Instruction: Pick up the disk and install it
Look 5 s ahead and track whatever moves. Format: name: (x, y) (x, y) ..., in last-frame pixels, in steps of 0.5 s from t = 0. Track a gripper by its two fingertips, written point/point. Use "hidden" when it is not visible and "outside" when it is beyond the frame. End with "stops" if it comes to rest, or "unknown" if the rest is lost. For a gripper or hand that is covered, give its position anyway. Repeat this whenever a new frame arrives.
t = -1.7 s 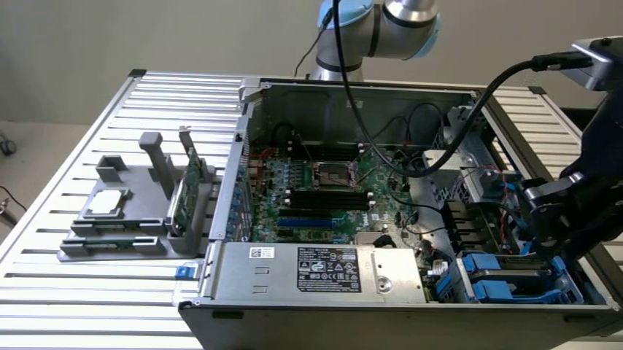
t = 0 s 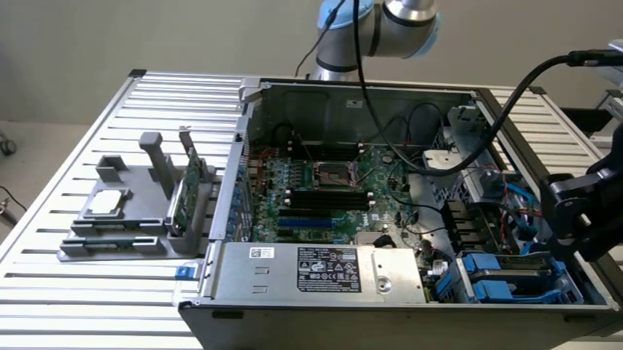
gripper: (577, 260)/(553, 260) (578, 261)/(554, 260) (577, 261)/(554, 260) (575, 263)/(552, 261) (571, 266)/(547, 262) (567, 269)/(543, 263) (564, 272)/(539, 263) (560, 274)/(536, 264) stops

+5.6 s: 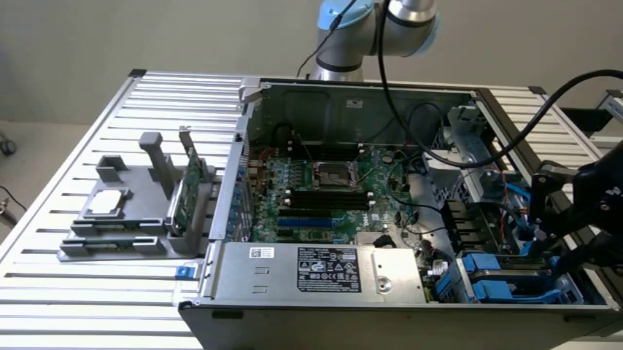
gripper: (554, 273)/(532, 258) (553, 270)/(532, 255) (553, 267)/(531, 252) (552, 265)/(532, 249) (553, 265)/(533, 248) (552, 266)/(533, 249) (552, 266)/(534, 249) (551, 264)/(532, 247) (551, 264)/(532, 247) (549, 262)/(531, 245) (548, 260)/(530, 243)

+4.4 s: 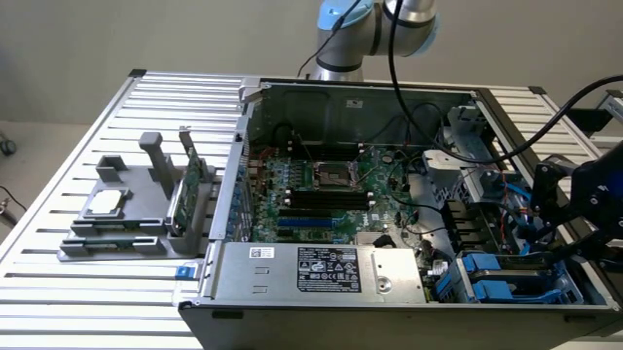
gripper: (549, 262)/(531, 245) (548, 260)/(530, 243) (549, 259)/(532, 242) (546, 256)/(534, 245) (542, 253)/(537, 247) (538, 251)/(533, 246) (530, 248)/(525, 243) (526, 246)/(521, 241) stops

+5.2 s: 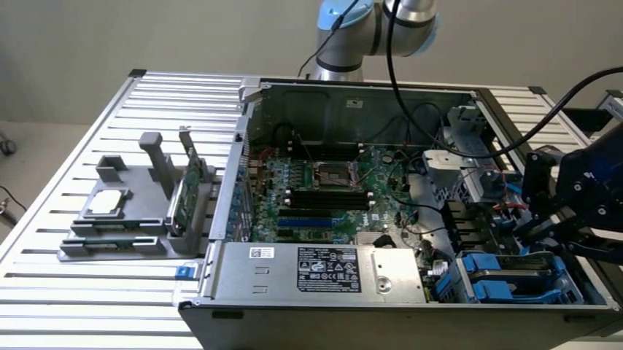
gripper: (523, 245)/(519, 240) (524, 246)/(519, 240) (525, 247)/(520, 241) (527, 252)/(523, 246) (530, 255)/(525, 249) (531, 256)/(527, 251) (532, 256)/(528, 250) (532, 256)/(528, 250) (531, 257)/(527, 251) stops

